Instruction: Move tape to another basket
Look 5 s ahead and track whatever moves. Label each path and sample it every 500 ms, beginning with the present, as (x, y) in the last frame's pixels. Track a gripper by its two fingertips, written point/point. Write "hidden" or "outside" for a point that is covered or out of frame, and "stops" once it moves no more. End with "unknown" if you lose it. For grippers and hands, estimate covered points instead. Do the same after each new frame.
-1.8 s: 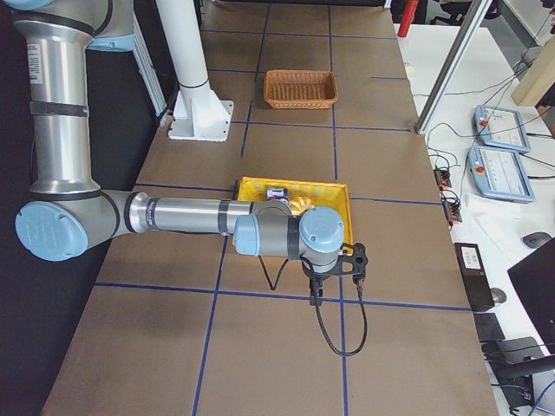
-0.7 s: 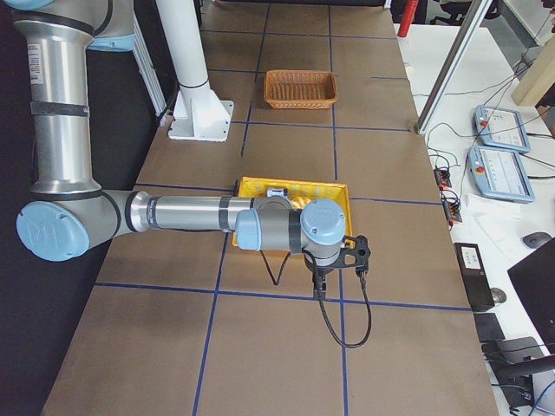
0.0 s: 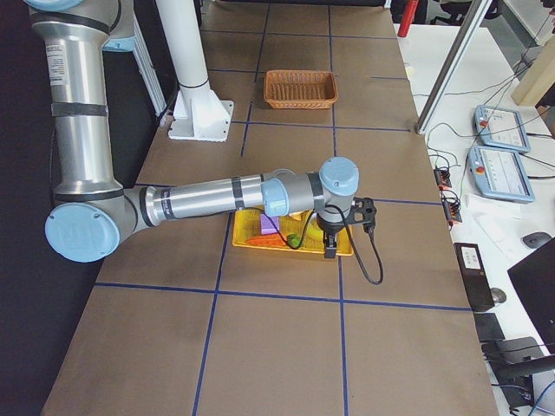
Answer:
yellow tape roll: (320, 228) (320, 228) (320, 228) (320, 228) (319, 228) (319, 229) (319, 228) (334, 206) (348, 184) (339, 155) (329, 126)
robot's left gripper: outside/(307, 2) outside/(307, 2) outside/(307, 2) outside/(307, 2) outside/(306, 2) outside/(306, 2) outside/(307, 2) outside/(308, 2) outside/(314, 2) (323, 4)/(320, 11) (320, 24)/(319, 30)
robot's right gripper: (327, 227)/(328, 255) (325, 214)/(326, 239) (323, 213)/(324, 237) (322, 215)/(322, 237) (320, 220)/(320, 242) (318, 226)/(318, 244) (318, 233)/(318, 238) (334, 220)/(333, 225) (345, 188)/(345, 194) (336, 153)/(336, 158) (324, 128)/(323, 133)

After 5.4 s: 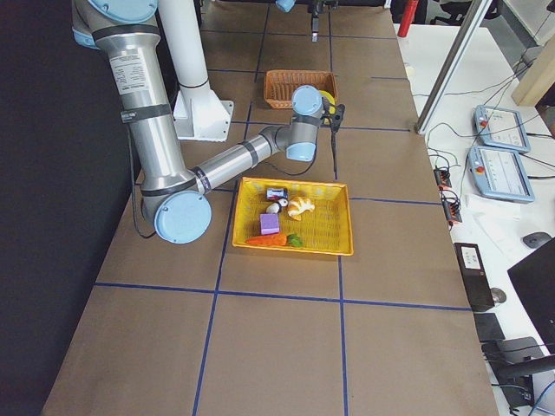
yellow tape roll: (322, 103) (300, 78) (289, 64) (280, 54) (275, 52) (272, 51) (271, 49) (269, 48) (274, 45) (282, 41) (289, 44)
robot's left gripper: (311, 44)/(313, 46) (300, 50)/(304, 44) (288, 50)/(295, 36) (281, 42)/(292, 22) (278, 44)/(289, 25) (272, 48)/(284, 28) (271, 49)/(281, 33) (276, 43)/(276, 43) (281, 40)/(281, 40) (295, 35)/(295, 35) (301, 52)/(301, 52)
robot's right gripper: (313, 112)/(312, 117) (297, 88)/(296, 93) (287, 71)/(286, 76) (278, 64)/(277, 68) (271, 60)/(270, 65) (268, 58)/(267, 62) (269, 55)/(268, 60) (272, 49)/(267, 67) (272, 48)/(266, 69) (278, 54)/(272, 76) (302, 70)/(297, 92)

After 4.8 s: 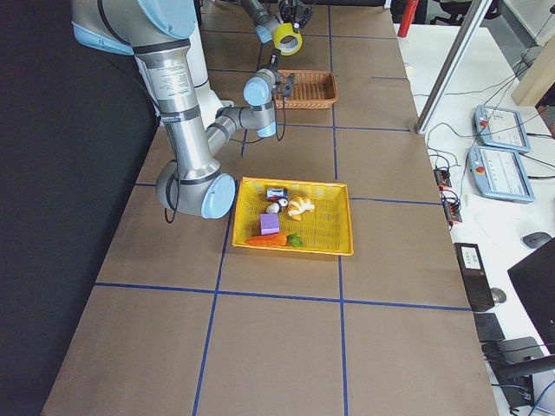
yellow tape roll: (287, 39) (293, 52) (299, 65) (302, 72) hidden hidden hidden (296, 92) stops
robot's left gripper: (300, 45)/(300, 45) (302, 63)/(302, 63) (305, 76)/(305, 76) (305, 83)/(305, 83) (299, 90)/(299, 90) (297, 90)/(297, 90) (296, 91)/(296, 91) (298, 86)/(297, 92) (304, 57)/(301, 66) (316, 29)/(313, 37) (320, 9)/(317, 16)
robot's right gripper: (293, 64)/(288, 86) (319, 86)/(314, 108) (329, 113)/(327, 133) (332, 127)/(334, 146) (336, 133)/(339, 153) (336, 134)/(338, 154) (333, 134)/(335, 154) (332, 140)/(335, 160) (324, 179)/(329, 202) (303, 224)/(310, 251) (297, 256)/(301, 286)

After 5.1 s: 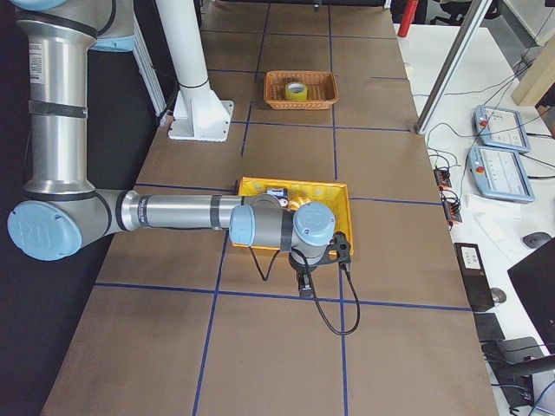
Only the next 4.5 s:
robot's left gripper: (319, 6)/(316, 13) outside/(314, 3) outside stops
robot's right gripper: (298, 258)/(302, 288) (306, 259)/(312, 289) (306, 262)/(309, 292) stops

